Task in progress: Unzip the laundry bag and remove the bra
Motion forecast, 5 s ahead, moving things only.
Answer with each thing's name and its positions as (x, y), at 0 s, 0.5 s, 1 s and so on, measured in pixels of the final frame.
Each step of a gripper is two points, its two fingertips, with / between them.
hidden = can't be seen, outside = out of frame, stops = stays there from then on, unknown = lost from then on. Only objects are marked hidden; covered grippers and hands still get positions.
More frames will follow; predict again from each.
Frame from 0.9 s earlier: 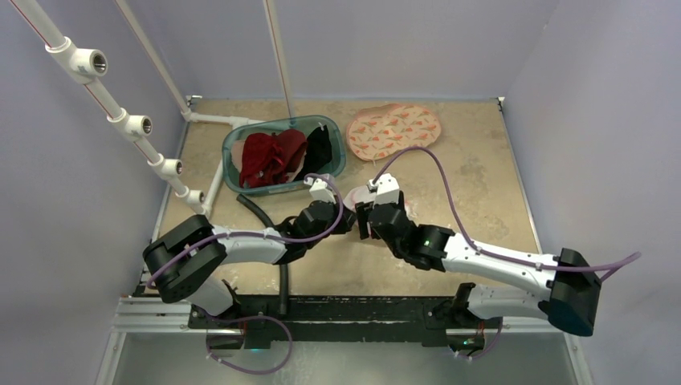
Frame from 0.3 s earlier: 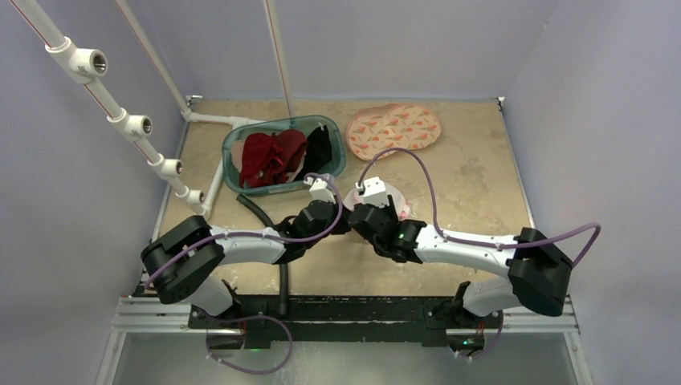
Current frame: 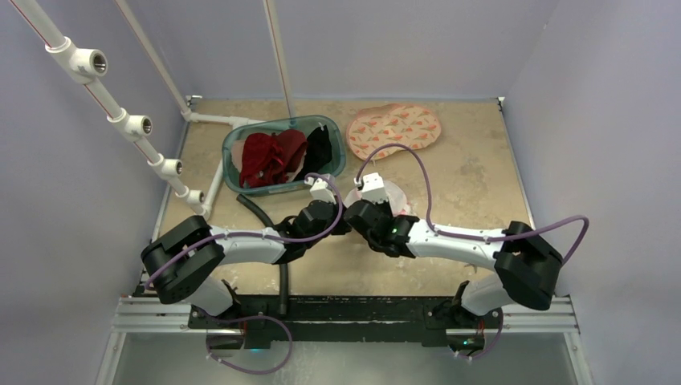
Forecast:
robot's left gripper: (357, 215)/(358, 215) (356, 214)/(357, 214) (354, 215)/(355, 215) (354, 215)/(355, 215) (355, 214)/(355, 214) (357, 207)/(358, 207) (345, 211)/(351, 210) (330, 202)/(342, 200) (371, 206)/(374, 206) (372, 220)/(373, 220) (365, 206)/(374, 206)
robot's right gripper: (378, 210)/(381, 210) (378, 202)/(387, 200) (370, 211)/(385, 206) (383, 203)/(383, 203) (387, 196)/(387, 196) (374, 215)/(374, 215) (363, 227)/(363, 227) (351, 221)/(372, 212) (394, 203)/(414, 205) (396, 205)/(415, 208) (398, 201)/(420, 204)

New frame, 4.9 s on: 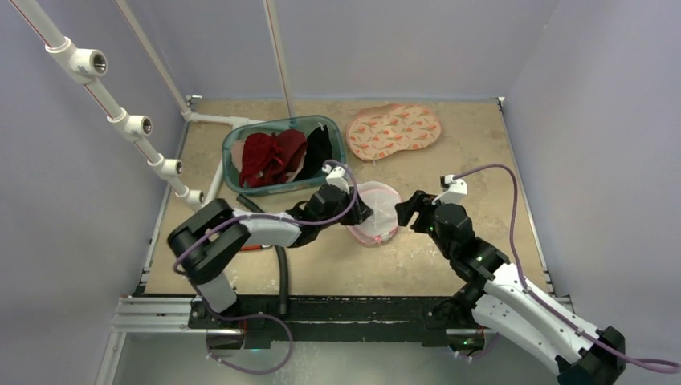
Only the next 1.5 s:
robot's left gripper: (367, 211)/(372, 211) (342, 188)/(361, 191) (287, 187)/(313, 187) (263, 194)/(293, 192)
robot's right gripper: (397, 204)/(418, 207) (405, 180)/(433, 183) (425, 174)/(447, 179) (404, 186)/(429, 189)

